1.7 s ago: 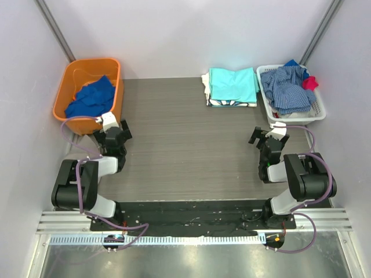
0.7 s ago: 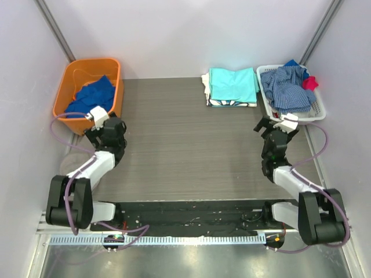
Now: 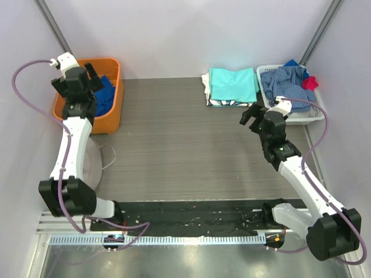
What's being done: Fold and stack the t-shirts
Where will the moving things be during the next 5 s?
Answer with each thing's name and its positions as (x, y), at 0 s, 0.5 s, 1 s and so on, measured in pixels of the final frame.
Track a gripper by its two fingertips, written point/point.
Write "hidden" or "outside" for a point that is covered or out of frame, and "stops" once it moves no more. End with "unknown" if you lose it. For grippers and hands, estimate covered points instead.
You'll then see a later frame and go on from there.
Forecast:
blue t-shirt: (92, 99) (92, 99) (92, 99) (93, 98) (93, 97) (94, 97) (96, 97) (105, 92) (106, 87) (108, 94) (113, 106)
orange plastic bin: (89, 96) (89, 96) (89, 96) (89, 95) (89, 95) (89, 95) (90, 94) (98, 94) (101, 94) stops
orange t-shirt: hidden hidden hidden (95, 101) (95, 101) hidden hidden (108, 96) (108, 95) (108, 96) (108, 98)
robot's left gripper: (71, 90)/(93, 79) (86, 90)/(105, 82) (87, 104)/(104, 97) (91, 104)/(99, 100) (95, 100)/(96, 99) (96, 92)/(97, 91) (107, 90)/(109, 89) (114, 71)/(115, 70) (95, 59)/(97, 58) (99, 74)/(101, 73) (102, 93)/(111, 90)
robot's right gripper: (244, 113)/(263, 121) (239, 124)/(258, 130) (234, 133)/(252, 138) (233, 135)/(251, 140) (233, 135)/(251, 140) (232, 135)/(250, 140) (235, 137)/(253, 142) (235, 136)/(253, 142) (235, 137)/(253, 142) (235, 138)/(252, 143) (234, 140)/(252, 146)

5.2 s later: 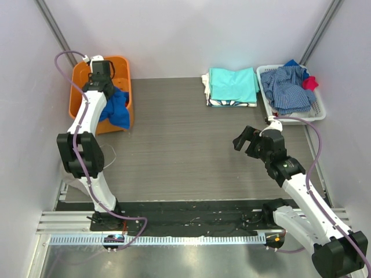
blue t-shirt: (113, 106) (101, 85) (111, 92) (149, 123) (166, 140) (169, 148) (155, 141) (140, 134) (155, 137) (180, 154) (189, 163)
orange plastic bin: (101, 94) (101, 94) (101, 94) (101, 94) (101, 94) (101, 94) (96, 94) (92, 94) stops
orange t-shirt: (108, 98) (108, 98) (108, 98) (108, 98) (108, 98) (108, 98) (102, 99) (97, 99) stops
robot's left gripper: (105, 91)/(106, 91) (89, 61)/(91, 60) (90, 46)/(91, 46) (149, 92)/(150, 92) (172, 129)/(173, 129) (159, 121)/(160, 121) (134, 111)/(135, 111) (118, 114)/(119, 114) (159, 112)/(160, 112) (180, 122)/(182, 122) (150, 140)/(172, 142)

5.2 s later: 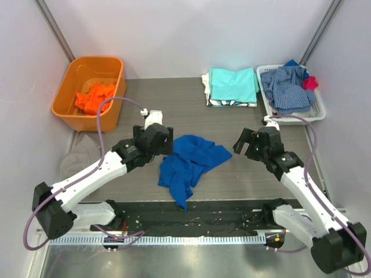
robot's left gripper: (147, 143)/(169, 144) (142, 150)/(164, 150) (141, 151)/(163, 151) (138, 153)/(161, 152) (140, 161)/(161, 159) (147, 170)/(169, 169) (156, 183)/(178, 184) (157, 183)/(179, 184) (157, 185)/(178, 185) (169, 197)/(191, 201) (174, 200)/(196, 205)
robot's right gripper: (234, 147)/(253, 153) (224, 157)/(241, 163) (220, 152)/(231, 156) (223, 155)/(223, 155) (225, 157)/(225, 157) (230, 152)/(230, 152) (228, 156)/(228, 156) stops

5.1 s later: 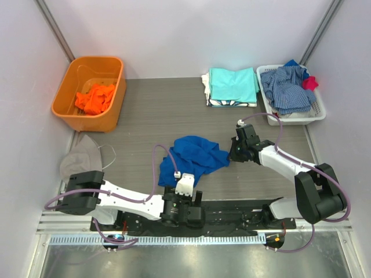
blue t-shirt: (190, 164) (190, 164) (191, 163) (196, 160) (205, 158) (198, 148) (177, 133) (168, 134) (163, 130) (163, 120) (170, 115)
robot's left gripper: (175, 201)/(195, 205) (176, 202)/(192, 205) (184, 203)/(185, 203) (181, 186)/(181, 186) (149, 155)/(150, 155) (135, 127)/(135, 127) (61, 106)/(61, 106) (38, 109)/(38, 109) (36, 98)/(36, 98) (34, 76)/(35, 76) (33, 71)/(33, 71)
robot's right gripper: (229, 159)/(229, 159) (229, 159)/(229, 159) (229, 160)/(229, 160) (235, 150)/(235, 150) (264, 116)/(264, 116) (294, 105)/(294, 105) (308, 105)/(308, 105) (316, 107)/(316, 107) (316, 105)/(316, 105) (308, 81)/(308, 81) (331, 66)/(331, 66)

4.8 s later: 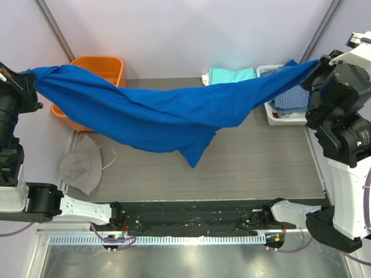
blue t-shirt: (168, 111) (173, 122) (158, 152) (159, 158) (159, 161) (161, 164) (161, 164) (161, 164) (159, 164) (157, 162) (159, 157)
robot's left gripper: (33, 71)/(34, 71) (37, 78)/(37, 78) (76, 107)/(77, 107) (94, 116)/(94, 116) (95, 117)/(96, 117) (106, 122)/(106, 122) (108, 122)/(108, 122) (107, 123)/(107, 123) (106, 123)/(106, 123) (104, 123)/(105, 123) (94, 115)/(94, 115)
robot's right gripper: (320, 63)/(320, 63) (329, 75)/(329, 75) (273, 123)/(273, 123) (266, 139)/(266, 139) (254, 140)/(262, 142) (235, 133)/(253, 137) (212, 174)/(225, 174) (200, 177)/(211, 177) (202, 179)/(204, 179) (206, 137)/(206, 137) (239, 117)/(239, 117)

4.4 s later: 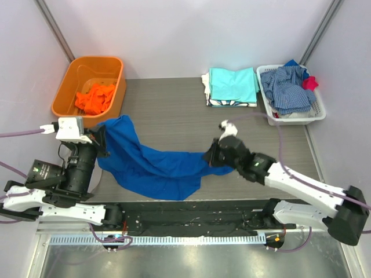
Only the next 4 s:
blue t-shirt: (157, 163) (159, 158) (161, 152) (157, 147) (142, 135) (135, 118) (134, 111) stops
robot's left gripper: (105, 124)/(105, 124) (96, 116)/(96, 116) (97, 113)/(98, 113) (73, 109)/(73, 109) (63, 87)/(63, 87) (35, 66)/(36, 66) (29, 63)/(29, 63) stops
robot's right gripper: (204, 156)/(204, 156) (235, 116)/(235, 116) (254, 116)/(254, 116) (240, 99)/(240, 99) (235, 97)/(235, 97) (235, 94)/(235, 94) (234, 92)/(234, 92) (236, 92)/(236, 92) (237, 95)/(237, 95)

